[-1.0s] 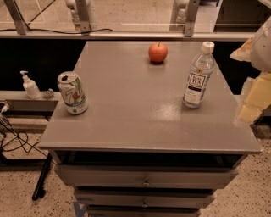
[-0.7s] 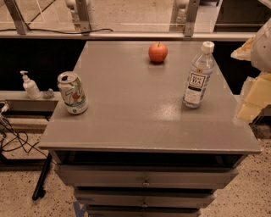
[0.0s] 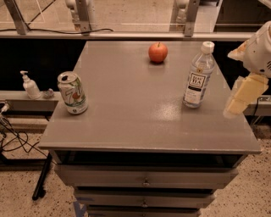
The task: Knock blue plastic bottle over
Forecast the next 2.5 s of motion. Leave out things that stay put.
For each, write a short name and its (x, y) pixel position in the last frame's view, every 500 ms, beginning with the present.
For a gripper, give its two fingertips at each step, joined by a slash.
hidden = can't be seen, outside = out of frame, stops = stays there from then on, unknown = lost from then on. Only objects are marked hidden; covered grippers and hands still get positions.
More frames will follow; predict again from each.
clear plastic bottle with blue and white label: (199, 78) (194, 78) (180, 78) (148, 95) (145, 102) (146, 101)
robot gripper: (229, 117)/(225, 113) (205, 114)/(202, 110) (177, 110)/(175, 106) (164, 108)/(161, 103) (171, 106)/(168, 102) (178, 104)/(175, 100)

